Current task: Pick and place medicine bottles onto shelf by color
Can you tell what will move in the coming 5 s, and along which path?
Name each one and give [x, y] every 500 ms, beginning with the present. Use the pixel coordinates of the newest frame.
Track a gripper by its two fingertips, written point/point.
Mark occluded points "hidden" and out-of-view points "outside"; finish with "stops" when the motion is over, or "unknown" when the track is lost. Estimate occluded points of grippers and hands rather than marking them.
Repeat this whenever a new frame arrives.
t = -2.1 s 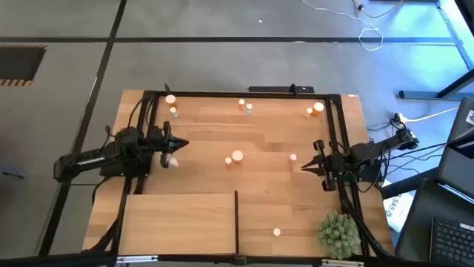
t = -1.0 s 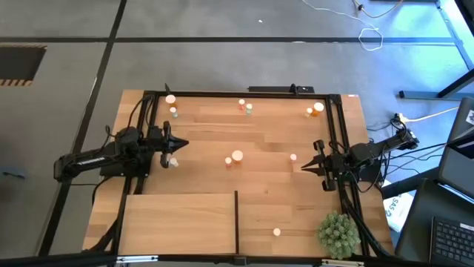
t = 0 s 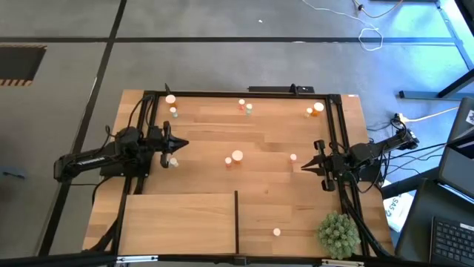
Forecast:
robot's left gripper: [189, 143]/[189, 143] [183, 139]/[183, 139] [181, 138]/[181, 138] [176, 145]/[176, 145] [173, 145]/[173, 145] [170, 149]/[174, 151] [171, 150]/[176, 154] [173, 153]/[177, 156] [173, 156]/[178, 160] stops
robot's right gripper: [301, 169]/[301, 168] [301, 169]/[301, 167] [299, 159]/[299, 158] [299, 159]/[299, 158] [299, 159]/[299, 158] [299, 159]/[299, 158] [300, 159]/[299, 158] [304, 156]/[303, 155] [303, 152]/[303, 151] stops

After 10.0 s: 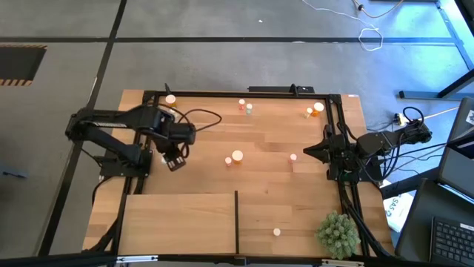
yellow medicine bottle with white cap: hidden [172, 172] [159, 188] [147, 206] [138, 226] hidden [134, 242] [134, 242] [134, 242] [134, 242] [130, 240]
robot's left gripper: [173, 152]/[175, 157] [167, 166]/[167, 171] [154, 182]/[155, 188] [145, 200]/[145, 206] [134, 226]/[134, 232] [126, 235]/[127, 241] [129, 237]/[130, 243] [130, 237]/[130, 243] [130, 237]/[131, 243] [133, 236]/[134, 242] [127, 234]/[128, 240]
robot's right gripper: [303, 152]/[303, 150] [303, 150]/[303, 149] [306, 164]/[305, 163] [300, 166]/[300, 164] [295, 165]/[294, 164] stops

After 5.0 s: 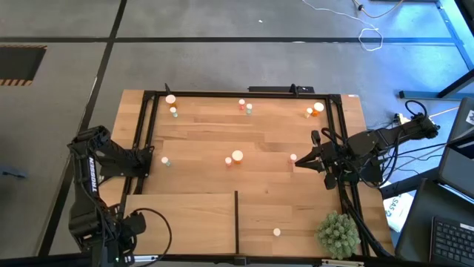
robot's left gripper: [127, 234]/[128, 240] [126, 232]/[129, 240] [126, 231]/[129, 241] [125, 231]/[129, 242] [124, 232]/[128, 243] [137, 215]/[141, 227] [180, 177]/[186, 186] [192, 147]/[198, 156] [193, 131]/[199, 141] [195, 127]/[200, 136] [202, 133]/[207, 141]
robot's right gripper: [295, 166]/[294, 164] [295, 166]/[294, 164] [295, 166]/[294, 164] [295, 166]/[294, 164] [295, 166]/[294, 164] [295, 166]/[294, 164] [295, 166]/[294, 164] [295, 166]/[294, 164] [293, 140]/[293, 139] [299, 129]/[300, 128] [300, 126]/[300, 125]

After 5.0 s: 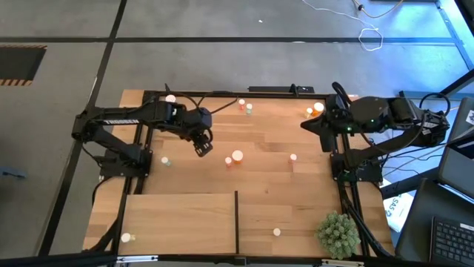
robot's right gripper: [300, 126]/[300, 125] [294, 133]/[294, 133] [293, 143]/[296, 140] [293, 141]/[302, 135] [293, 146]/[302, 141] [291, 156]/[300, 152] [291, 159]/[300, 154] [289, 159]/[298, 155] [290, 159]/[297, 156] [291, 158]/[296, 156] [280, 151]/[285, 148]

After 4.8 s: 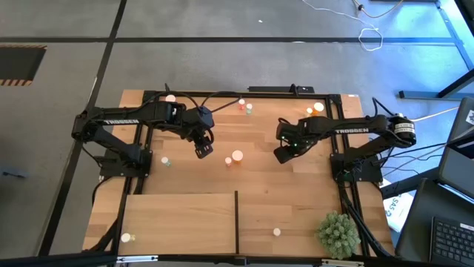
robot's left gripper: [206, 134]/[210, 142] [221, 129]/[223, 139] [240, 125]/[241, 135] [248, 130]/[248, 140] [248, 129]/[248, 139] [248, 130]/[248, 141] [248, 133]/[248, 143] [251, 135]/[251, 145] stops
robot's right gripper: [287, 156]/[291, 154] [271, 141]/[276, 138] [262, 141]/[266, 137] [253, 139]/[256, 134] [250, 142]/[252, 136] stops

